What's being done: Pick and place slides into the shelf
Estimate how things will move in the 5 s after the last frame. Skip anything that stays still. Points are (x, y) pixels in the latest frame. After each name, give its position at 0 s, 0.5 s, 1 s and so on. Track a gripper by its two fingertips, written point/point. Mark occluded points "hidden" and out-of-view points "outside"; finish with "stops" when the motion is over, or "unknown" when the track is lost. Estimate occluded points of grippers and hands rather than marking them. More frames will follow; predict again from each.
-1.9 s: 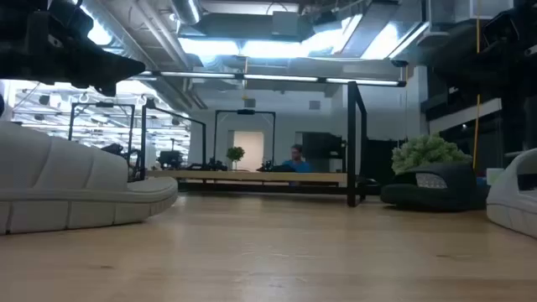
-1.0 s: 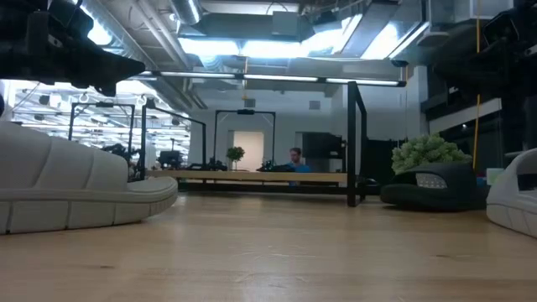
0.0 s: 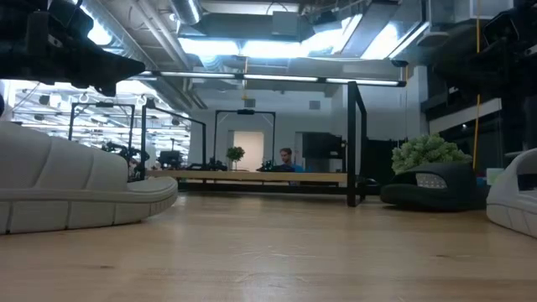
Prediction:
robot's left gripper: (144, 68)/(144, 68) (144, 68)/(144, 68) (144, 68)/(144, 68) (144, 68)/(144, 68) (144, 68)/(144, 68) (144, 68)/(144, 68) (144, 68)/(144, 68) (144, 68)/(144, 68) (142, 46)/(142, 46) (146, 50)/(146, 50) (149, 52)/(149, 52)
robot's right gripper: (434, 74)/(432, 75) (434, 74)/(432, 75) (434, 74)/(432, 75) (434, 74)/(432, 75) (434, 73)/(432, 74) (434, 74)/(432, 75) (434, 74)/(432, 75) (434, 73)/(432, 74) (435, 44)/(433, 46) (438, 41)/(437, 43) (441, 89)/(440, 90)

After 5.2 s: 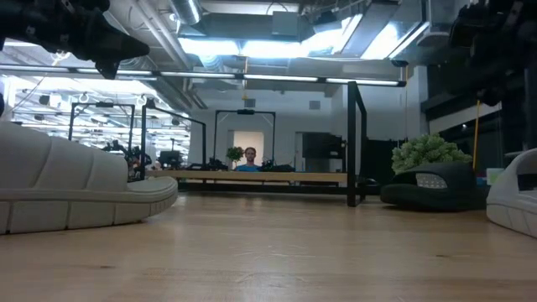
black slide sandal: (436, 187) (436, 187) (436, 187) (436, 187) (436, 187) (434, 188) (435, 184) (434, 170) (422, 117) (409, 58) (371, 31)
robot's right gripper: (449, 98)/(449, 100) (447, 109)/(447, 114) (445, 126)/(448, 136) (435, 154)/(446, 164) (433, 169)/(446, 178) (429, 182)/(441, 190) (433, 185)/(434, 186) (426, 161)/(427, 162) (416, 101)/(416, 101) (407, 48)/(407, 49) (367, 22)/(367, 23)

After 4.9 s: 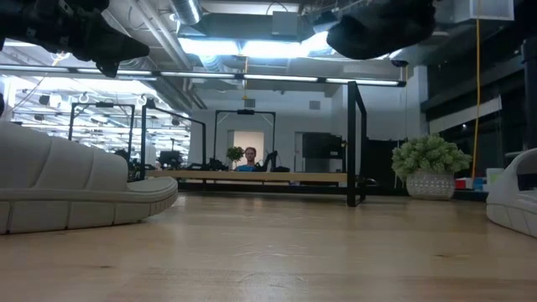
black slide sandal: (382, 29) (329, 36) (277, 42) (238, 72) (228, 101) (230, 126) (236, 143) (239, 149) (241, 152) (243, 155) (244, 156)
robot's right gripper: (377, 21)/(377, 22) (326, 15)/(326, 16) (279, 32)/(278, 33) (242, 64)/(242, 65) (233, 98)/(233, 99) (238, 111)/(238, 112) (243, 134)/(243, 135) (244, 142)/(244, 148) (245, 136)/(246, 146) (258, 106)/(260, 113) (267, 55)/(267, 55)

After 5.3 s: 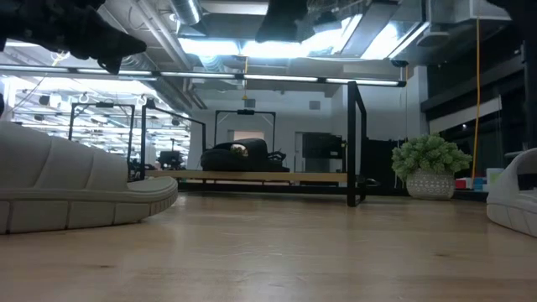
black slide sandal: (244, 156) (244, 156) (244, 156) (244, 156) (244, 156) (244, 156) (243, 156) (243, 156) (240, 156) (232, 155) (225, 154)
robot's left gripper: (145, 48)/(145, 48) (151, 61)/(151, 61) (174, 64)/(174, 64) (200, 85)/(200, 85) (236, 80)/(236, 80) (243, 99)/(240, 106) (239, 131)/(234, 140) (236, 139)/(232, 148) (235, 142)/(234, 145) (231, 133)/(231, 133) (218, 132)/(218, 133)
robot's right gripper: (255, 46)/(255, 46) (286, 4)/(286, 5) outside (346, 22)/(346, 22) (352, 33)/(352, 33) (358, 42)/(358, 42) (361, 51)/(360, 51) (361, 54)/(361, 54) (362, 57)/(362, 57) stops

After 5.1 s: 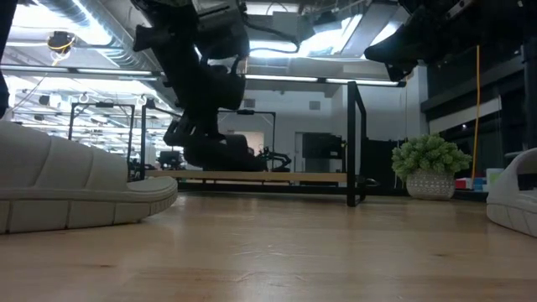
black slide sandal: (223, 154) (205, 155) (195, 156) (190, 157) stops
robot's left gripper: (214, 133)/(214, 133) (192, 135)/(192, 135) (186, 135)/(186, 135) (177, 145)/(177, 145) (178, 143)/(175, 148) (180, 133)/(175, 141) (180, 107)/(176, 115) (182, 91)/(179, 98) (163, 77)/(161, 79) (128, 74)/(128, 74) (108, 78)/(108, 78)

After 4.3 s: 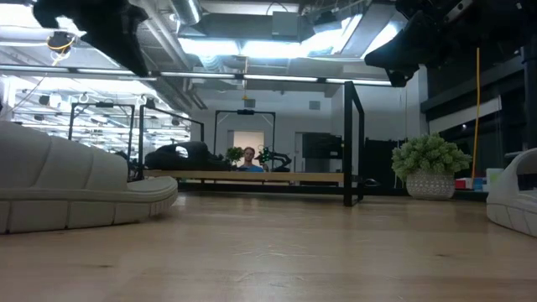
robot's left gripper: (145, 75)/(144, 75) (110, 79)/(110, 79) (92, 84)/(92, 84) (74, 106)/(74, 106) (74, 111)/(65, 112) (70, 145)/(59, 147) (74, 172)/(64, 176) (84, 174)/(77, 178) (77, 189)/(69, 195) (79, 193)/(77, 195) (76, 174)/(76, 174)
robot's right gripper: (363, 65)/(363, 66) (362, 62)/(362, 63) (359, 52)/(358, 53) stops

